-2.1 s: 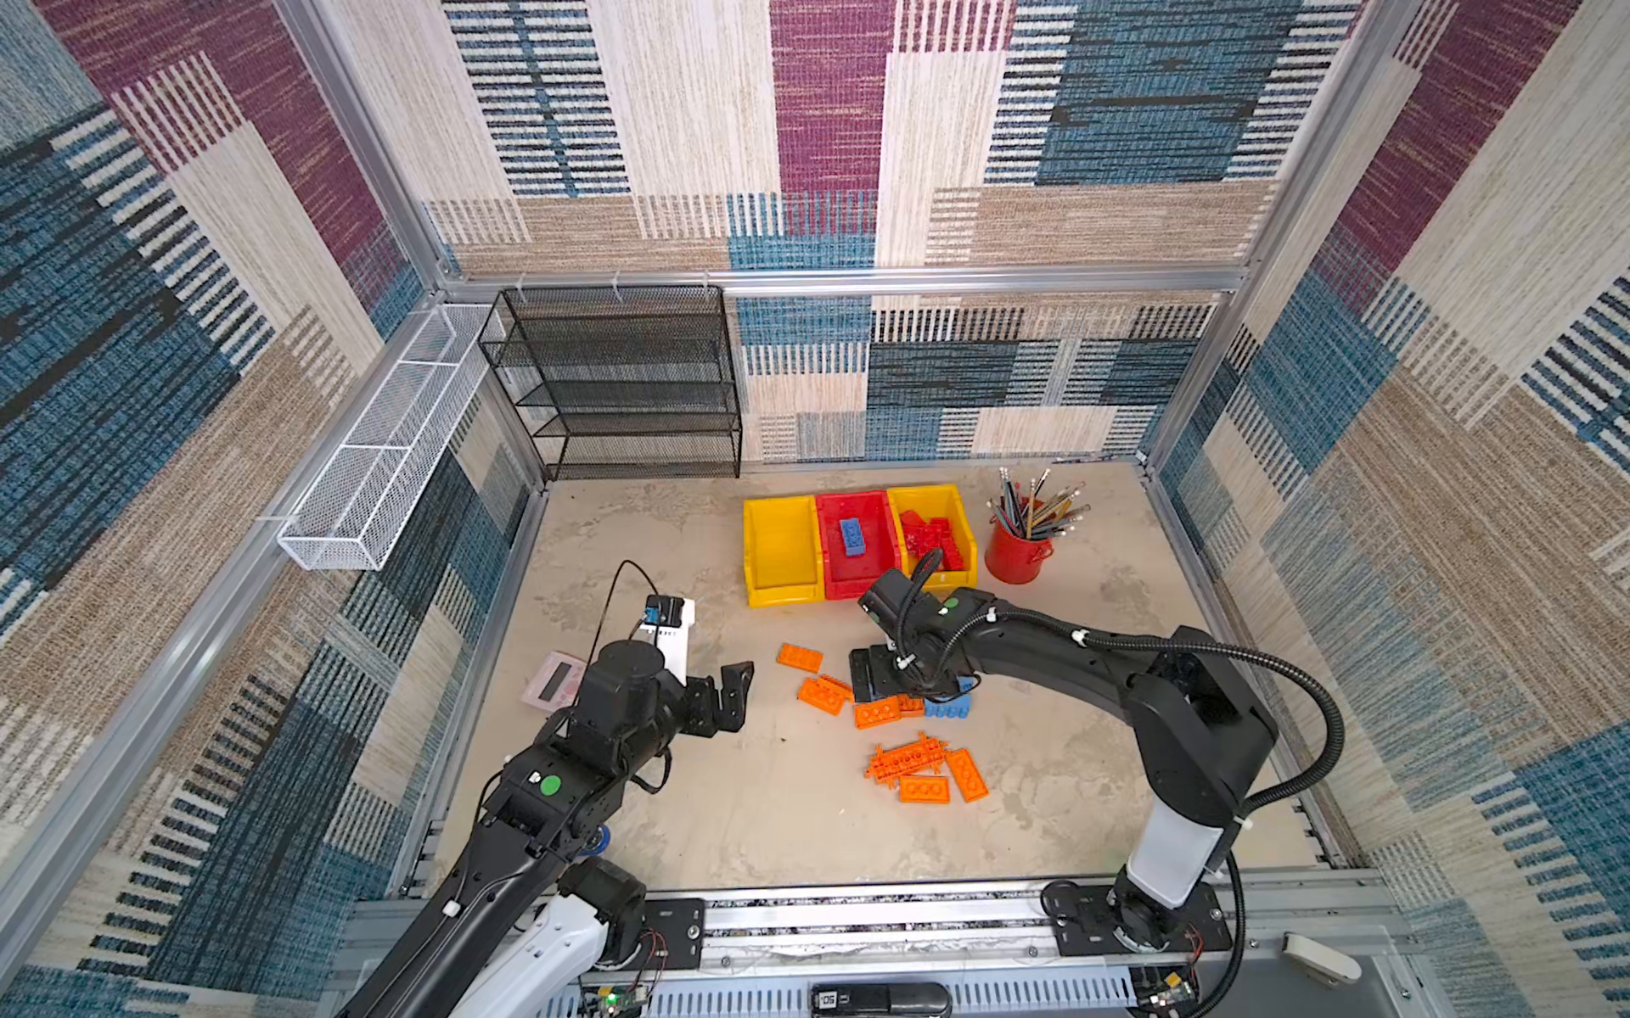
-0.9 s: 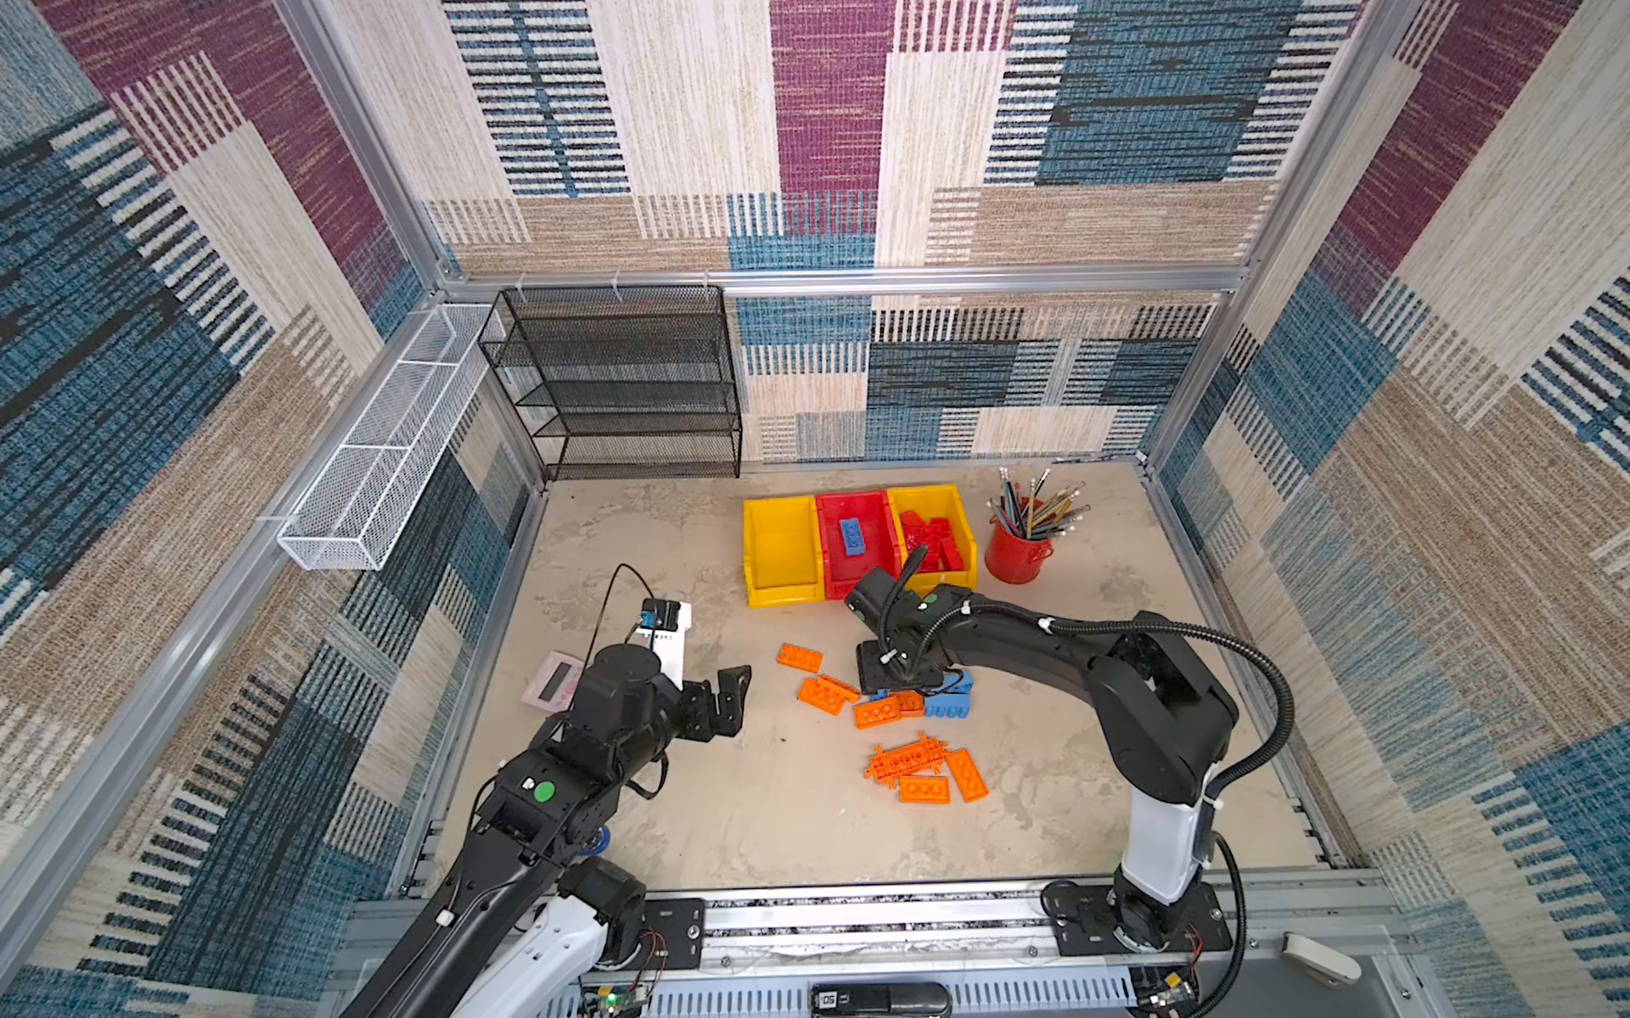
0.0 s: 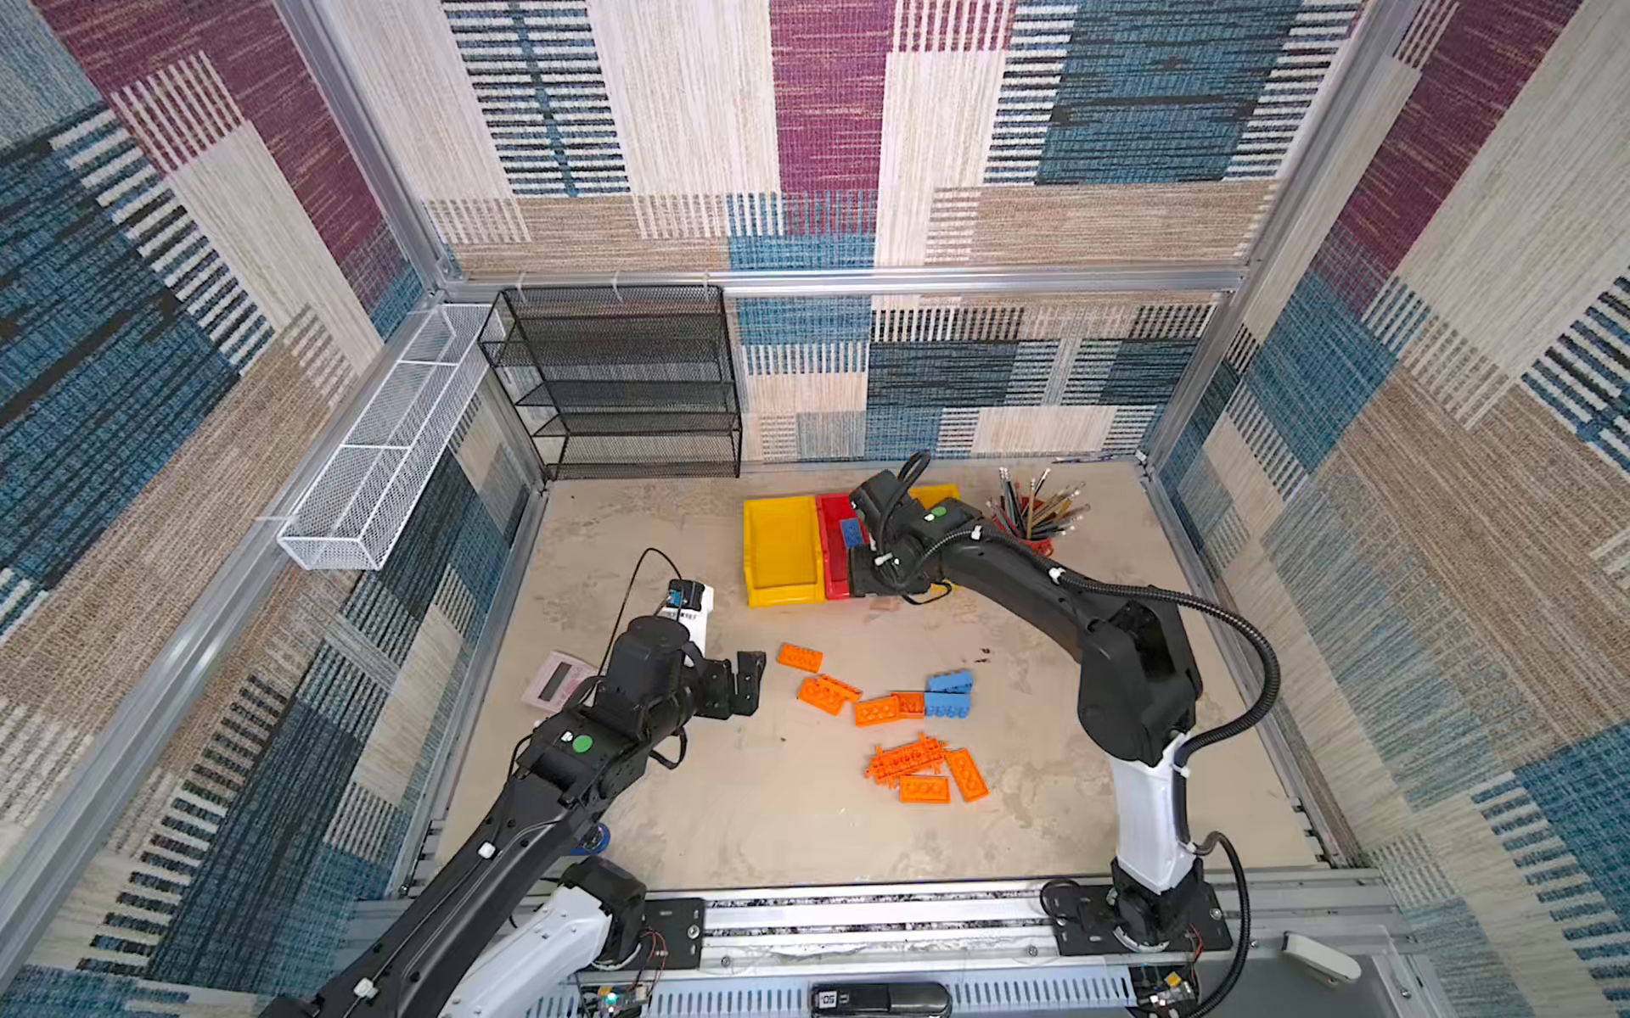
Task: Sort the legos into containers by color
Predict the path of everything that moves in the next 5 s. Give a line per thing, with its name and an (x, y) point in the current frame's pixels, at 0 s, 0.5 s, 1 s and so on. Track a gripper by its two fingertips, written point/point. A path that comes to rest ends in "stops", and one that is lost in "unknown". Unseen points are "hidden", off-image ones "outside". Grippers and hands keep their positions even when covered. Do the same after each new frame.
blue lego brick: (948, 682) (948, 682) (948, 682) (948, 682) (948, 682) hidden hidden hidden hidden (863, 554) (861, 568)
left gripper: (764, 654)/(754, 687) (783, 623)/(772, 656) (797, 601)/(785, 634) (847, 678)/(823, 712) (862, 705)/(836, 741) (866, 707)/(843, 743) (873, 699)/(850, 734) (856, 678)/(836, 714) (824, 645)/(807, 678) (797, 613)/(782, 644) (825, 647)/(802, 683)
right gripper: (856, 573)/(861, 596) (849, 512)/(855, 539) (846, 479)/(853, 512) (928, 613)/(931, 650) (936, 650)/(939, 686) (926, 659)/(932, 693) (925, 666)/(931, 693) (906, 611)/(909, 634) (865, 549)/(870, 575) (828, 510)/(835, 540) (874, 565)/(882, 599)

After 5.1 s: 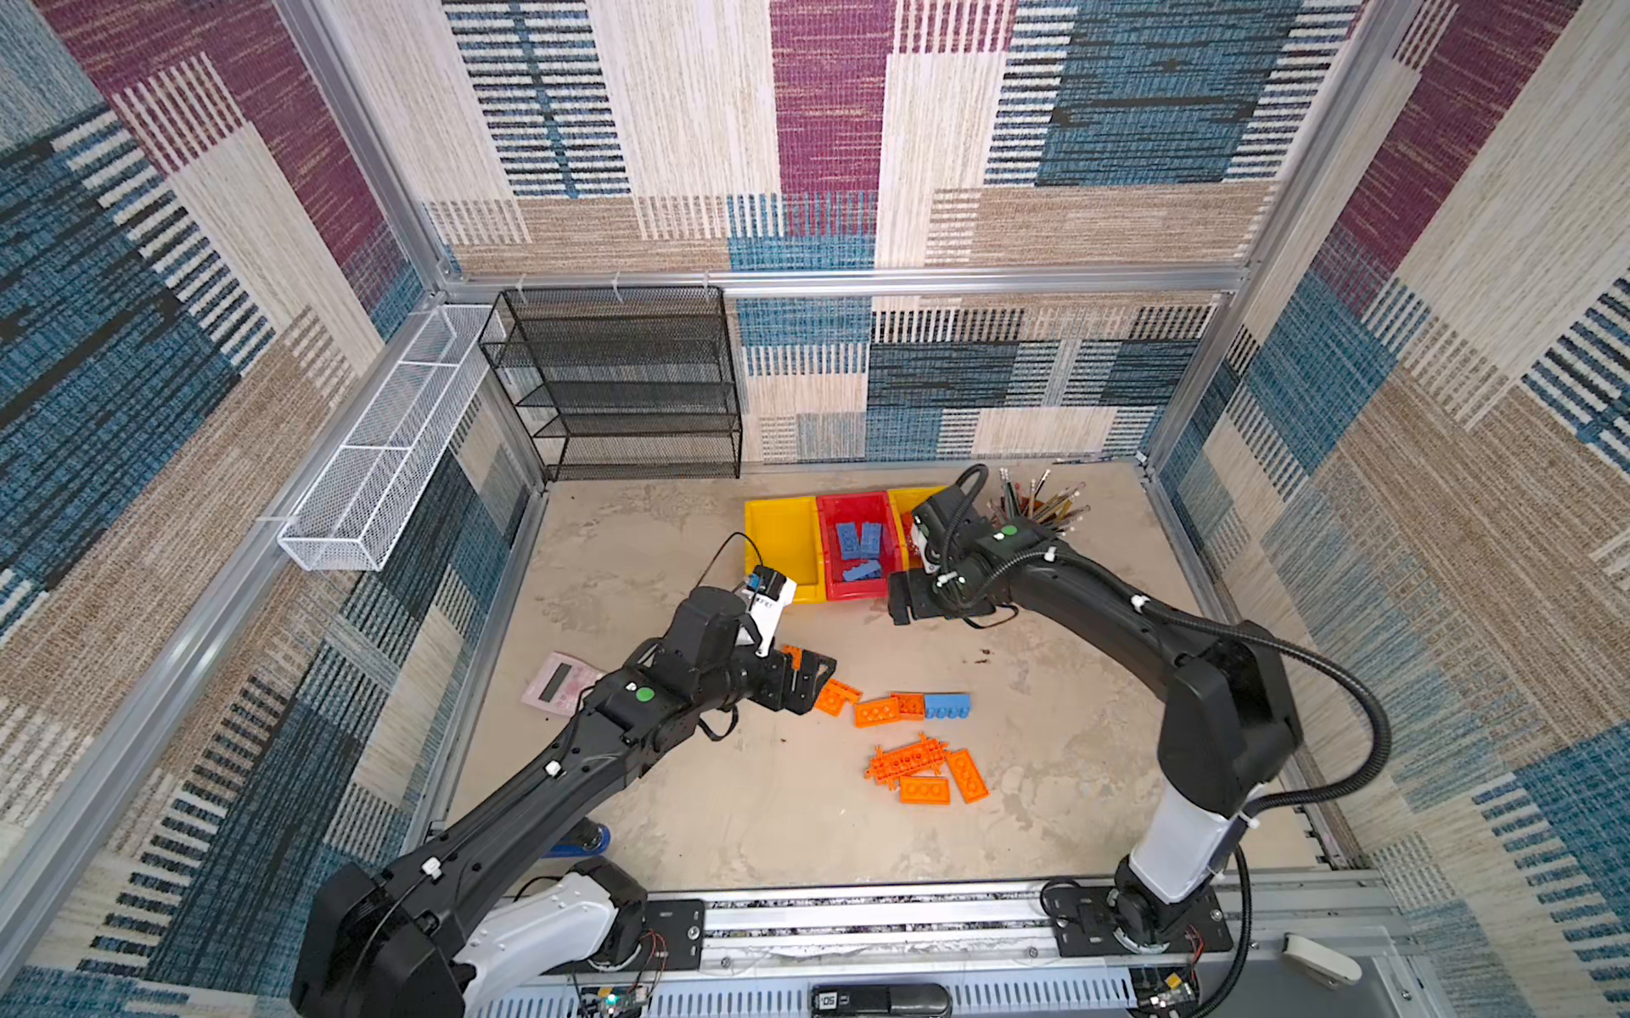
blue lego brick: (948, 705) (948, 705) (948, 705) (950, 704) (953, 690) hidden (861, 527) stops
left gripper: (835, 659)/(810, 697) (860, 725)/(830, 761) (851, 720)/(823, 759) (845, 718)/(819, 758) (843, 718)/(818, 758) (828, 697)/(810, 736) (797, 634)/(782, 664) (804, 617)/(791, 648) (822, 632)/(811, 665) (841, 647)/(832, 682) (853, 658)/(846, 693)
right gripper: (891, 588)/(899, 624) (934, 682)/(939, 720) (926, 679)/(931, 713) (928, 681)/(931, 710) (932, 674)/(937, 697) (881, 580)/(886, 603) (835, 494)/(843, 524) (833, 467)/(843, 500) (877, 522)/(888, 556) (920, 577)/(933, 612) (960, 629)/(975, 664)

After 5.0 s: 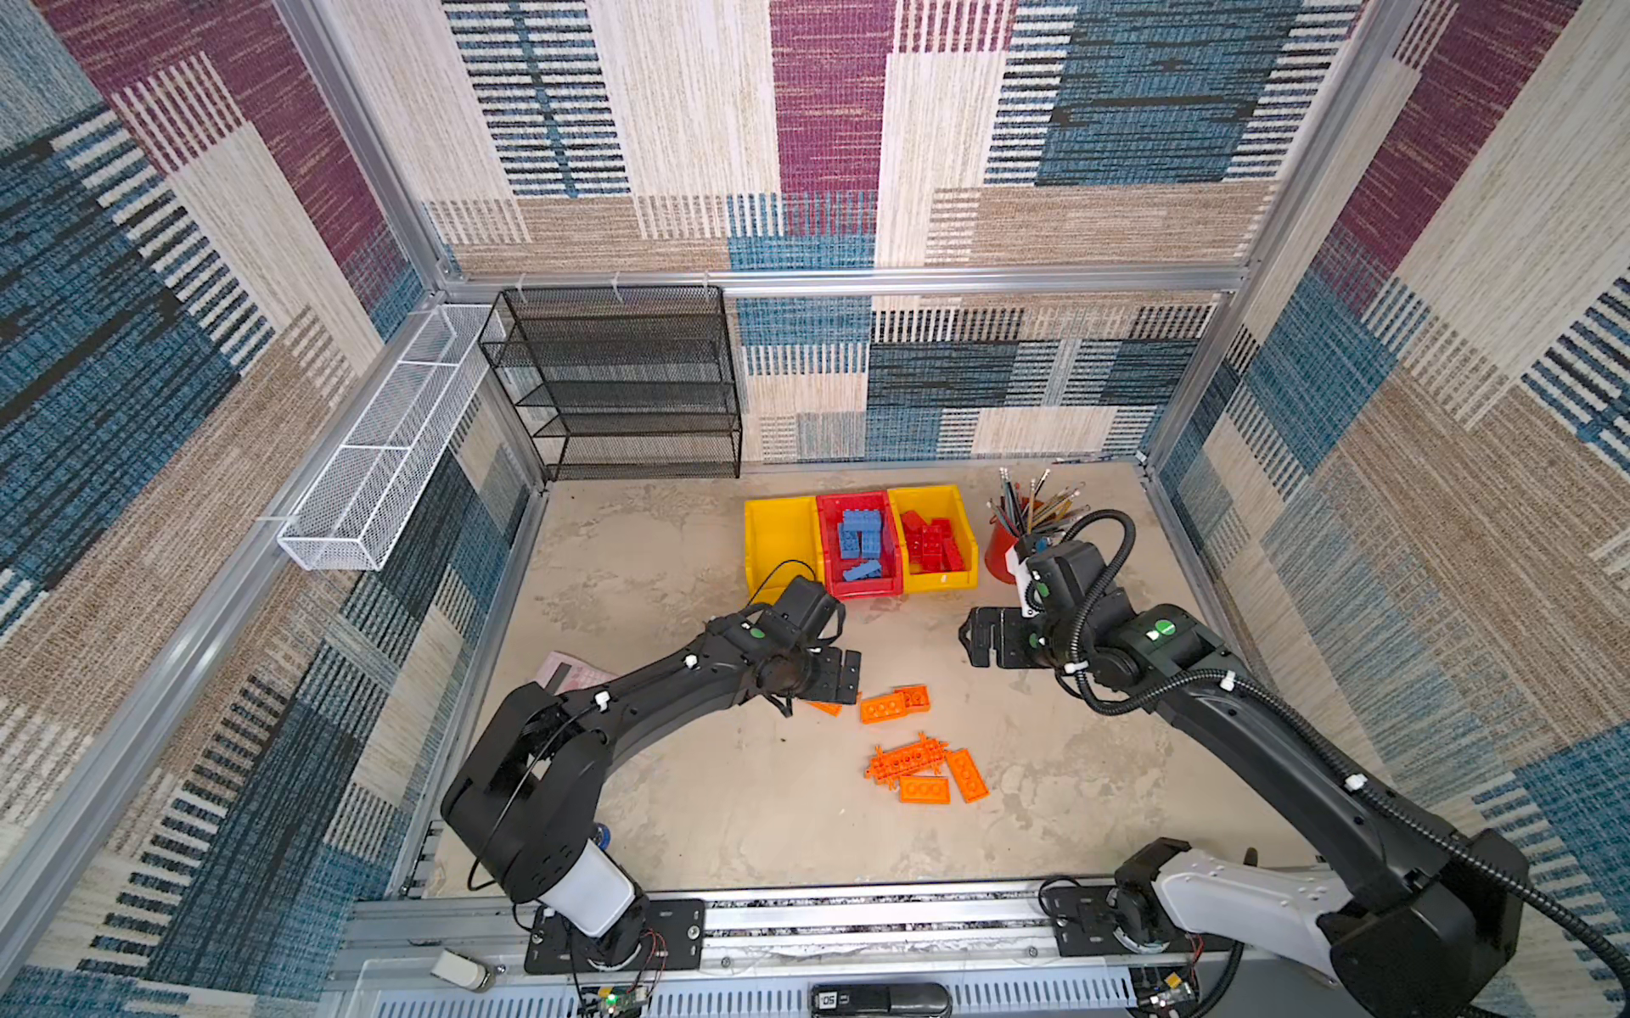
left gripper: (858, 662)/(851, 697) (832, 642)/(820, 675) (830, 639)/(815, 672) (830, 641)/(815, 672) (822, 649)/(811, 672) (812, 588)/(804, 609) (815, 534)/(806, 560) (823, 540)/(810, 572) (838, 629)/(820, 665) (864, 673)/(847, 710) (869, 676)/(852, 710)
right gripper: (960, 629)/(975, 664) (950, 619)/(964, 653) (948, 612)/(960, 643) (953, 613)/(966, 645) (959, 619)/(970, 650) (960, 615)/(970, 648) (957, 599)/(968, 630) (954, 595)/(966, 625) (956, 619)/(972, 651) (967, 634)/(984, 670) (973, 637)/(989, 671)

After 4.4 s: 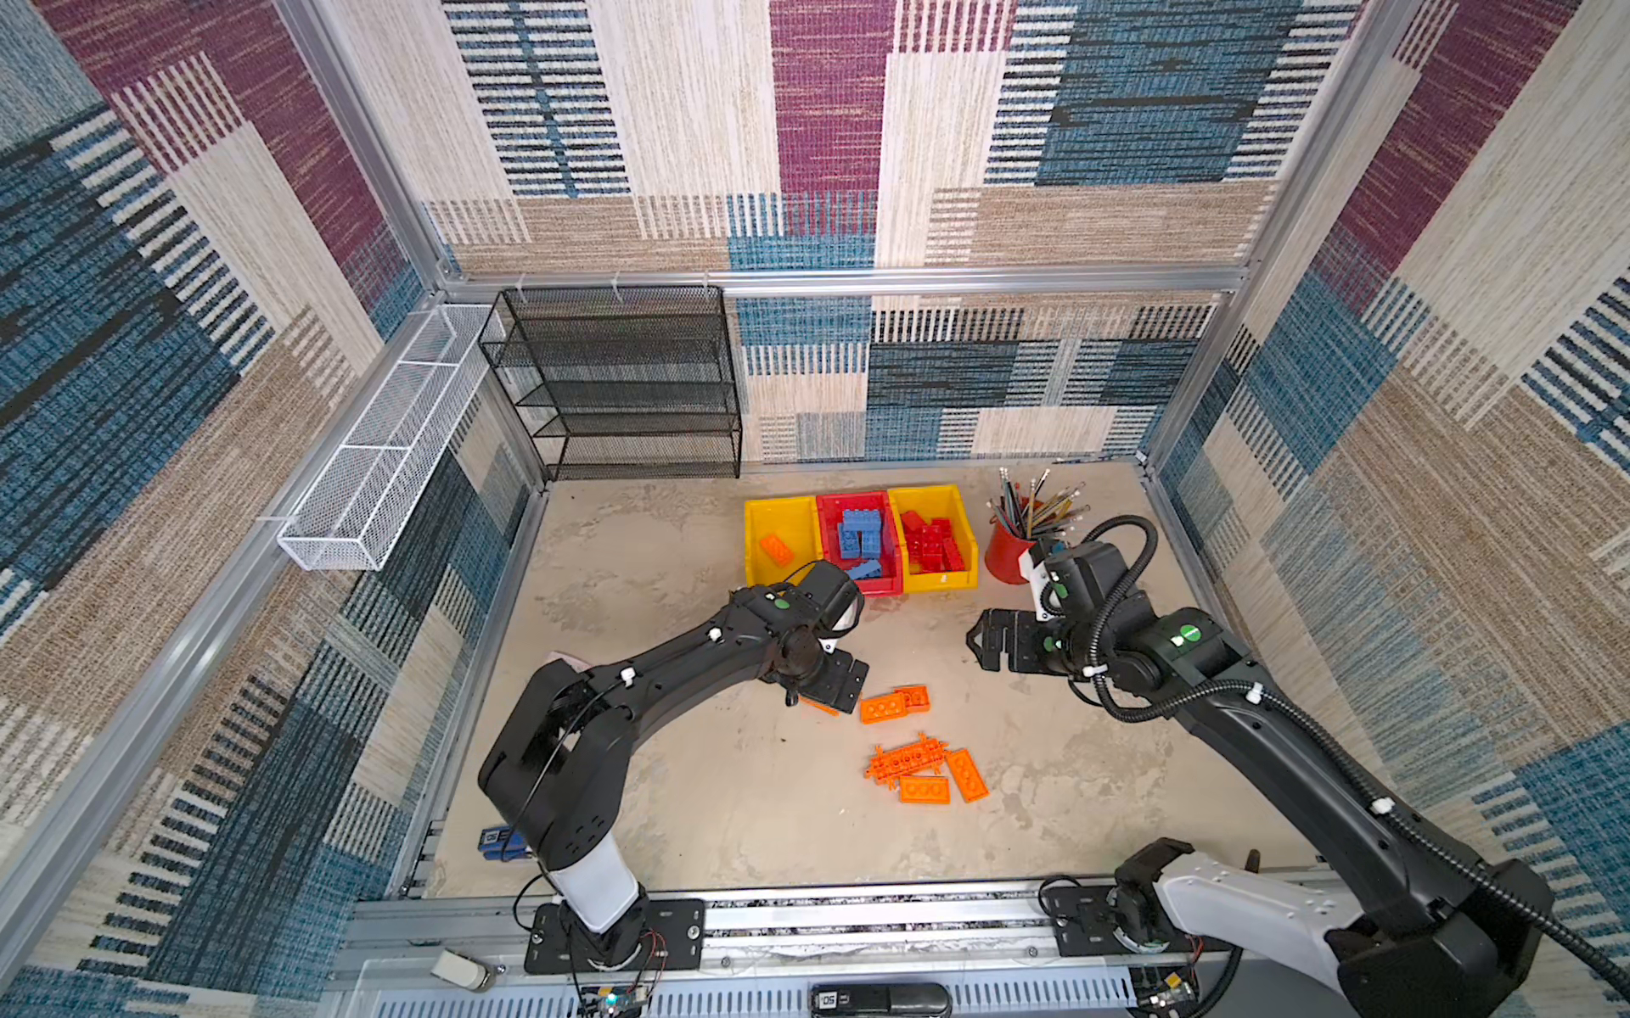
left gripper: (863, 672)/(846, 710) (868, 676)/(851, 710) (874, 680)/(856, 710) (868, 673)/(852, 699) (870, 653)/(854, 682) (886, 660)/(866, 695) (875, 674)/(855, 704) (869, 674)/(852, 701) (849, 633)/(837, 656) (824, 554)/(814, 578) (819, 533)/(807, 564)
right gripper: (965, 634)/(983, 669) (972, 636)/(988, 671) (978, 639)/(993, 672) (977, 634)/(992, 669) (975, 629)/(988, 662) (974, 632)/(987, 665) (979, 636)/(991, 669) (981, 636)/(994, 669) (979, 627)/(992, 659) (970, 607)/(982, 639) (956, 593)/(968, 625)

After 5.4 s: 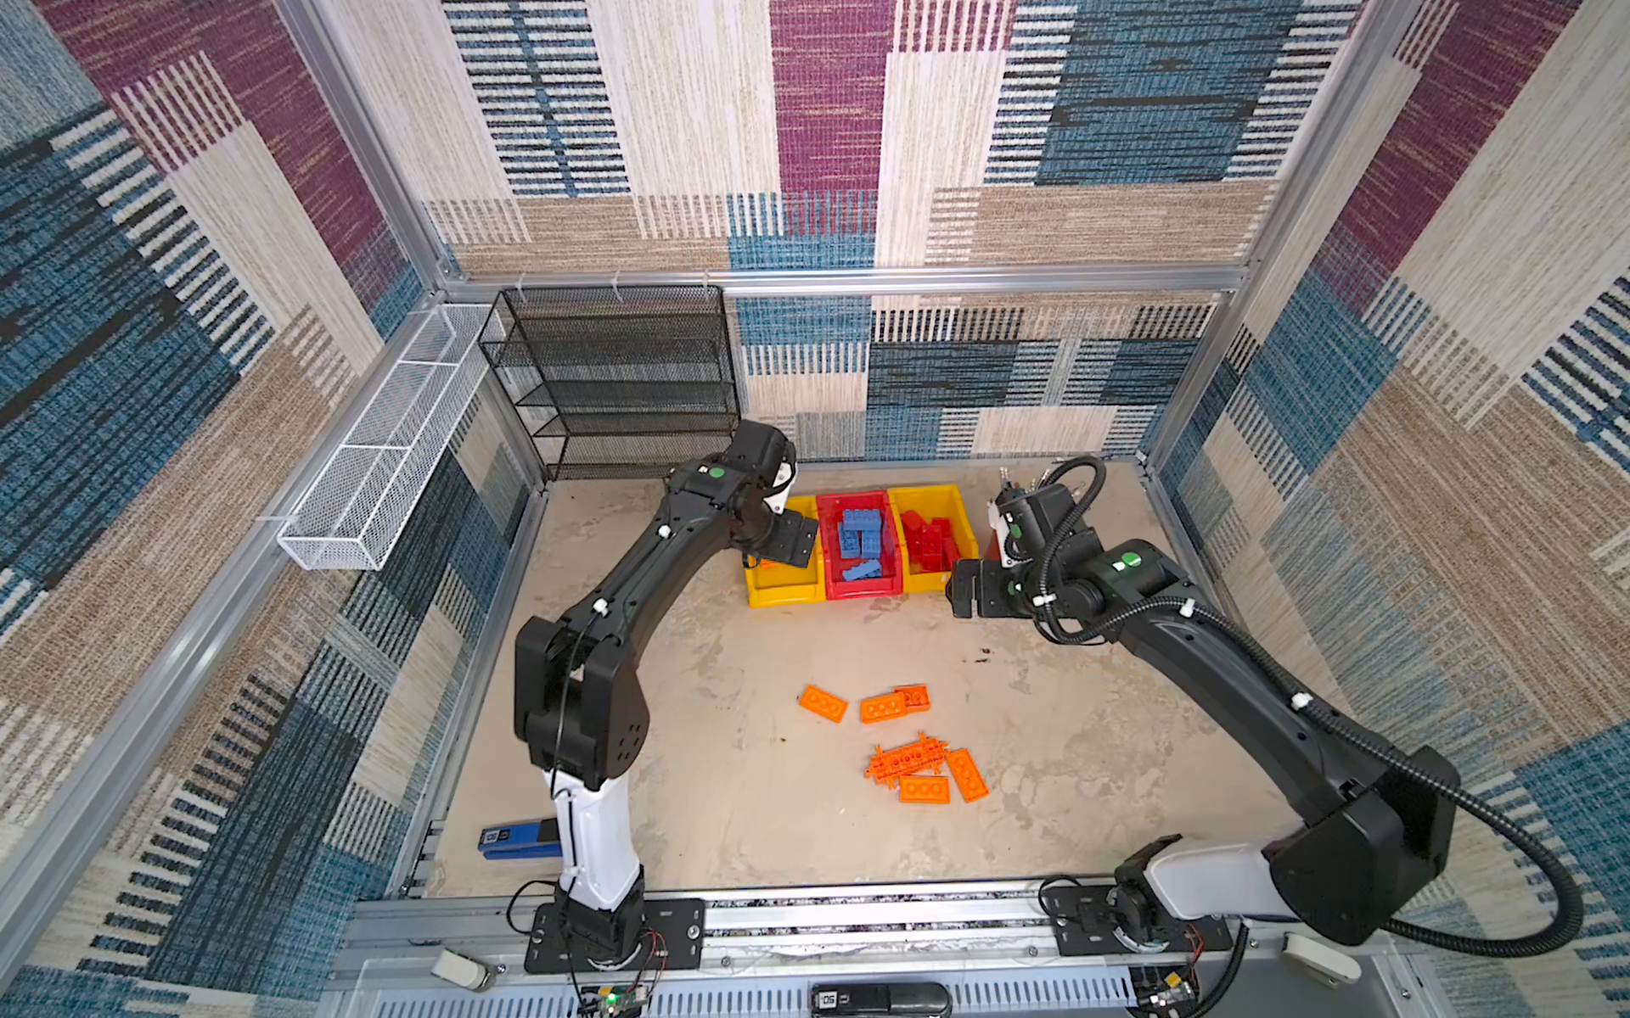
orange lego brick: (823, 702) (823, 702) (823, 702) hidden hidden hidden hidden hidden (792, 562) stops
left gripper: (818, 529)/(805, 565) (800, 669)/(782, 713) (835, 697)/(818, 741) (853, 695)/(838, 733) (856, 690)/(840, 725) (847, 688)/(834, 715) (817, 589)/(808, 613) (813, 539)/(804, 566) (817, 506)/(807, 539) (777, 582)/(772, 620) (741, 647)/(739, 691)
right gripper: (945, 585)/(958, 616) (945, 624)/(965, 657) (950, 629)/(970, 662) (960, 641)/(981, 677) (953, 634)/(970, 667) (953, 634)/(968, 667) (944, 621)/(960, 653) (923, 597)/(937, 627) (898, 569)/(911, 600) (854, 646)/(869, 679) (833, 700)/(848, 736)

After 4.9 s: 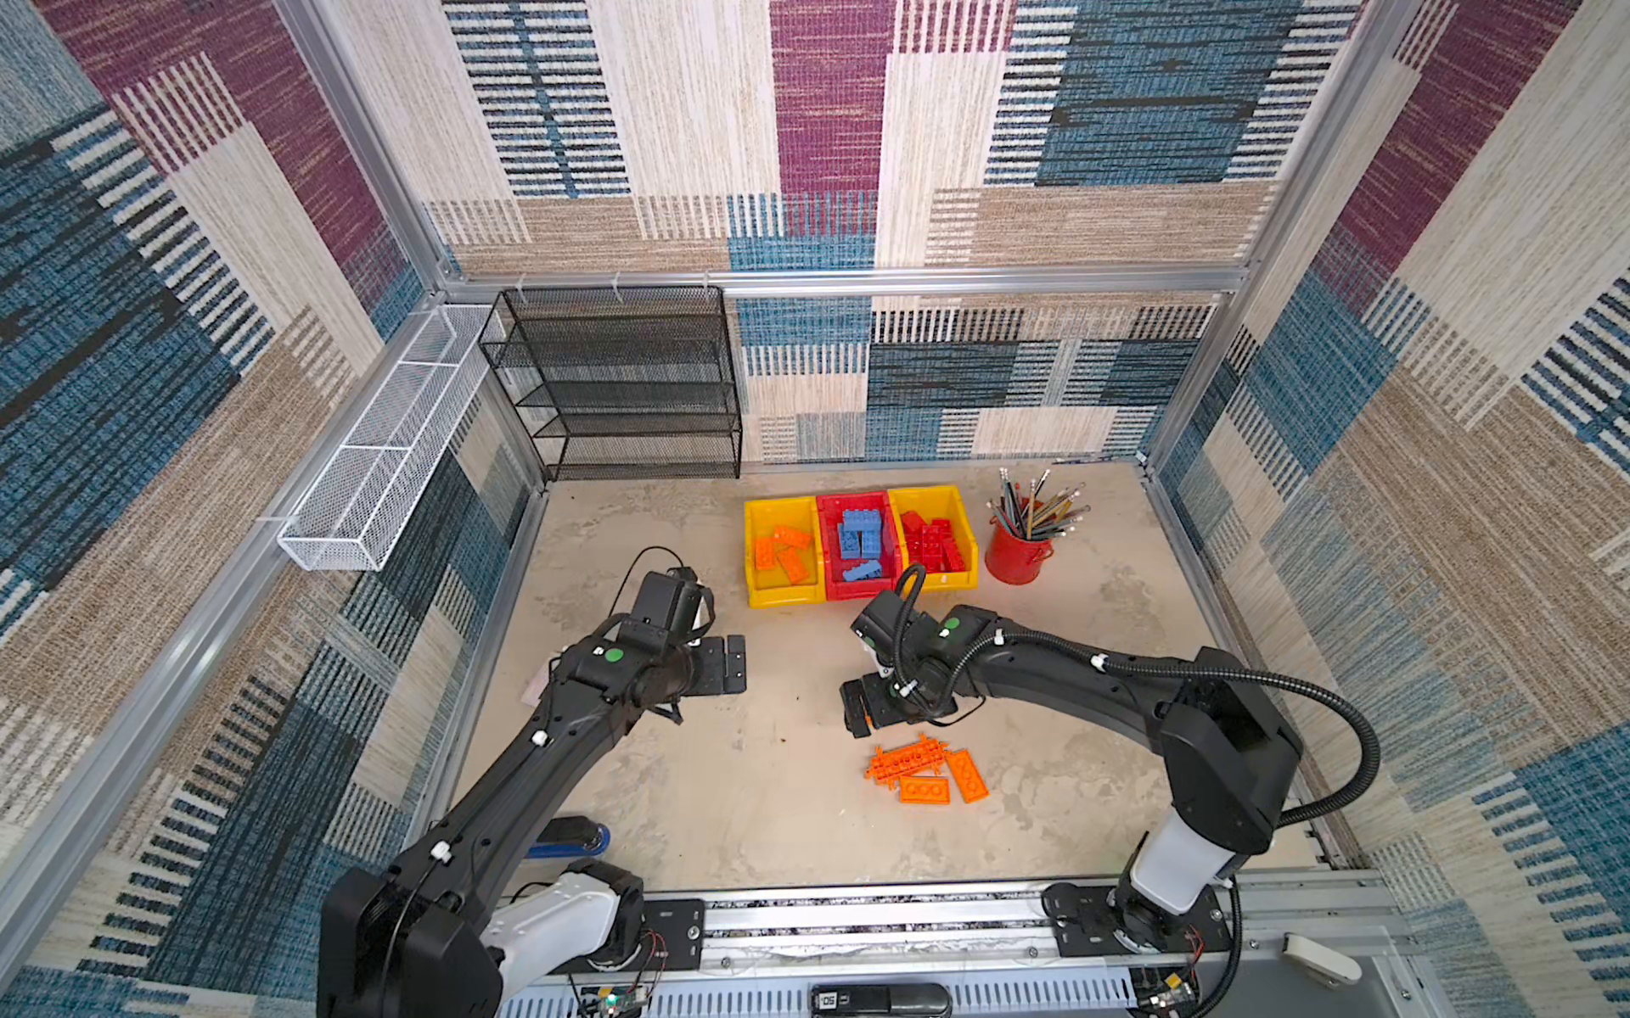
orange lego brick: (881, 708) hidden hidden (848, 705) (846, 701) (846, 700) (846, 700) (840, 694) (831, 676) (848, 684) (855, 691)
orange lego brick: hidden (907, 697) hidden hidden (874, 695) (874, 695) (874, 695) hidden hidden hidden hidden
right gripper: (843, 700)/(858, 736) (795, 700)/(807, 738) (833, 695)/(843, 730) (814, 695)/(826, 728) (848, 670)/(863, 705) (862, 668)/(878, 702) (870, 684)/(889, 715) (861, 695)/(881, 722) (847, 686)/(865, 706) (856, 679)/(875, 699) (823, 604)/(841, 627)

